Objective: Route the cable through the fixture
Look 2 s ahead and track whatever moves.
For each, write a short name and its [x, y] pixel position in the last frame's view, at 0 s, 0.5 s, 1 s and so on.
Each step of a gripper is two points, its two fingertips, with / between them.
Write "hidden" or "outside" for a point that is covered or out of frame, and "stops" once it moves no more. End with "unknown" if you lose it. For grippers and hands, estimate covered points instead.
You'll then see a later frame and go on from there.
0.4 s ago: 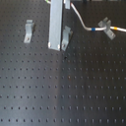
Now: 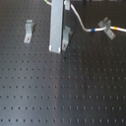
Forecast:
white cable with colored bands: [83, 27] [82, 36] [79, 37] [81, 36] [82, 35]
robot gripper: [68, 9]/[67, 7] [67, 18]/[67, 15] [66, 23]/[66, 20] [64, 26]/[65, 23] [62, 29]/[64, 26]

